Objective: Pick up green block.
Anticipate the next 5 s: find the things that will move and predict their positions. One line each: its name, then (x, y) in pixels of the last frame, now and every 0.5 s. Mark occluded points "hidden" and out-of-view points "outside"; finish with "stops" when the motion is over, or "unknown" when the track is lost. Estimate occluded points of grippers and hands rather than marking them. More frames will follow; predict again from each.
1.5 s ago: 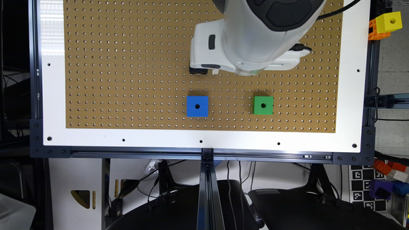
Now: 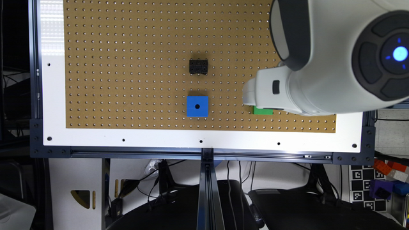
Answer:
gripper: (279, 101) (279, 105) (273, 105) (267, 107) (269, 104) (264, 101) (261, 105) (268, 109) (268, 109) (269, 110) (276, 109)

